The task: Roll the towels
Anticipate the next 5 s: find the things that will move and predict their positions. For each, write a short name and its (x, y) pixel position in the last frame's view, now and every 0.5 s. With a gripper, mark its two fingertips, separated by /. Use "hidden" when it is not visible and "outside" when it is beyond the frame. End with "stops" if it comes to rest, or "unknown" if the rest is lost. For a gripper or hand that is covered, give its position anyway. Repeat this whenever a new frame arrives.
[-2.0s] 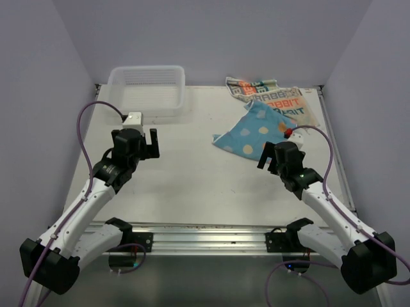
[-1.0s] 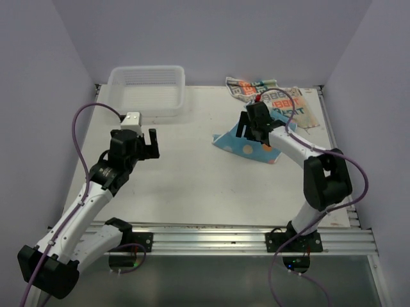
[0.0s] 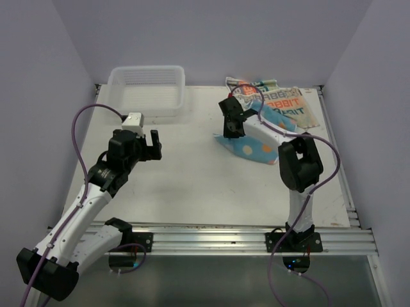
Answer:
blue polka-dot towel: (258, 133) (229, 147) (214, 161) (217, 160) (218, 160) (218, 161) (217, 162) (217, 163) (216, 163) stops
robot's left gripper: (137, 144)/(160, 144) (133, 143)/(157, 143) (138, 144)/(161, 144) (162, 160)/(180, 160) (169, 168)/(181, 160) (175, 173)/(185, 164) (176, 173)/(183, 167) (178, 175)/(178, 175) (171, 170)/(171, 170) (164, 181)/(164, 181) (163, 183)/(163, 183)
robot's right gripper: (230, 136)/(230, 136) (212, 125)/(212, 125) (197, 166)/(197, 166) (193, 166)/(193, 166) (197, 175)/(197, 175) (191, 175)/(191, 175) (187, 180)/(187, 180) (186, 181)/(186, 181) (186, 178)/(198, 173) (207, 106)/(218, 108) (209, 123)/(217, 124)

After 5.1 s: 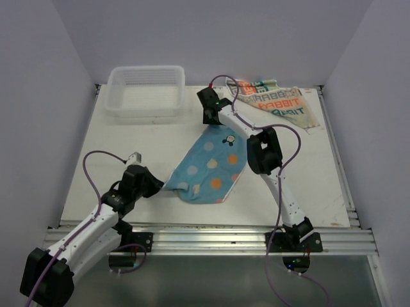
blue polka-dot towel: (213, 164) (213, 164) (213, 163) (215, 161) (190, 129) (185, 150) (184, 151) (184, 151) (185, 152) (190, 152) (190, 136)
robot's left gripper: (163, 183)/(163, 183) (162, 184)/(162, 184) (162, 184)/(162, 184) (162, 172)/(162, 172) (130, 132)/(130, 132) (143, 180)/(143, 180) (143, 176)/(143, 176) (141, 175)/(141, 175) (139, 174)/(139, 174) (136, 158)/(136, 158) (132, 119)/(132, 119)
robot's right gripper: (210, 122)/(218, 123) (211, 120)/(218, 120) (215, 120)/(217, 120) (221, 112)/(221, 112) (243, 116)/(244, 116) (244, 157)/(253, 160) (240, 162)/(247, 166) (234, 164)/(240, 168) (238, 170)/(238, 170) (251, 155)/(251, 155) (251, 115)/(251, 115)

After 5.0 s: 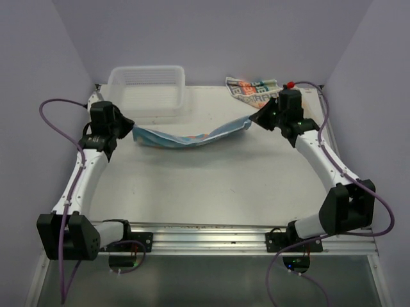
blue polka-dot towel: (190, 136) (193, 137) (197, 162) (197, 164) (195, 157) (193, 152) (193, 151) (193, 150) stops
robot's left gripper: (132, 122)/(132, 122) (129, 136)/(129, 136) (137, 179)/(137, 179) (133, 176)/(133, 176) (131, 167)/(131, 167) (131, 155)/(131, 155) (132, 149)/(132, 149) (133, 141)/(133, 141) (136, 140)/(136, 140) (137, 137)/(137, 137) (132, 133)/(143, 123)
robot's right gripper: (251, 119)/(251, 119) (255, 138)/(255, 138) (256, 176)/(256, 176) (257, 187)/(257, 187) (255, 172)/(255, 172) (254, 159)/(254, 159) (252, 149)/(252, 149) (250, 142)/(250, 142) (252, 142)/(252, 142) (249, 138)/(251, 140) (246, 129)/(255, 139)

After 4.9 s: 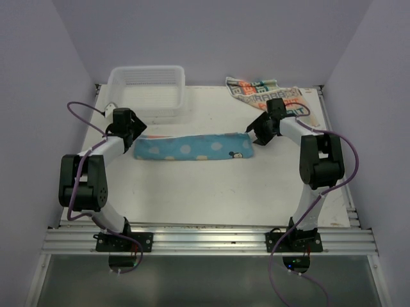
blue polka-dot towel: (193, 147) (193, 147) (193, 147) (193, 147) (195, 148) (201, 149) (206, 150) (211, 151) (215, 152) stops
robot's left gripper: (133, 135)/(143, 125) (131, 131)/(142, 121) (130, 135)/(142, 125) (133, 134)/(146, 127) (134, 138)/(148, 132) (147, 139)/(157, 136) (159, 144)/(164, 143) (158, 144)/(162, 143) (154, 148)/(159, 147) (147, 126)/(157, 123) (146, 130)/(157, 127)
robot's right gripper: (247, 133)/(254, 142) (249, 129)/(260, 138) (248, 142)/(258, 147) (246, 149)/(253, 151) (250, 151)/(250, 151) (264, 156)/(264, 156) (264, 157)/(264, 157) (264, 157)/(264, 157) (265, 157)/(265, 157) (276, 153)/(276, 153) (275, 140)/(275, 140)

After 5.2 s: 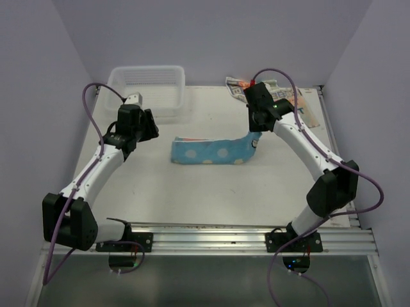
blue polka-dot towel: (216, 150) (208, 149) (202, 149) (196, 149) (191, 150) stops
robot's left gripper: (146, 132)/(157, 129) (144, 130)/(157, 128) (145, 131)/(157, 129) (146, 131)/(158, 129) (147, 133)/(159, 130) (148, 133)/(160, 130) (147, 133)/(160, 130) (146, 133)/(159, 130) (180, 119)/(192, 119) (208, 135)/(219, 136) (218, 138)/(226, 139)
robot's right gripper: (259, 129)/(259, 128) (211, 133)/(211, 133) (196, 134)/(196, 134) (191, 136)/(191, 136) (180, 143)/(180, 143) (175, 147)/(176, 147) (169, 149)/(177, 150) (204, 127)/(210, 130) (219, 152)/(226, 156) (216, 157)/(221, 160) (217, 162)/(218, 163)

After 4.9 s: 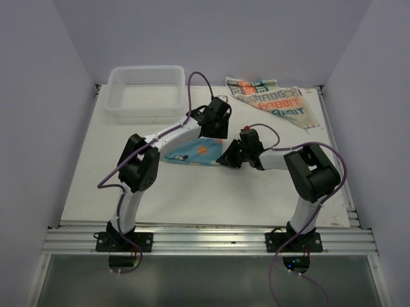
blue polka-dot towel: (191, 151) (192, 152) (195, 153) (199, 163) (203, 173) (207, 175) (209, 176) (208, 176) (209, 176) stops
robot's left gripper: (216, 135)/(226, 136) (217, 145)/(224, 145) (219, 147)/(220, 148) (219, 165)/(220, 165) (229, 162)/(229, 162) (232, 160)/(232, 160) (232, 159)/(233, 159) (231, 158)/(231, 158) (225, 155)/(229, 155) (222, 152)/(230, 151) (220, 151)/(226, 151)
robot's right gripper: (217, 161)/(218, 162) (218, 162)/(218, 162) (221, 164)/(221, 164) (229, 180)/(229, 181) (232, 181)/(233, 181) (237, 179)/(237, 179) (239, 177)/(240, 177) (236, 177)/(237, 177) (237, 179)/(238, 179) (237, 184)/(245, 183) (240, 176)/(248, 178)

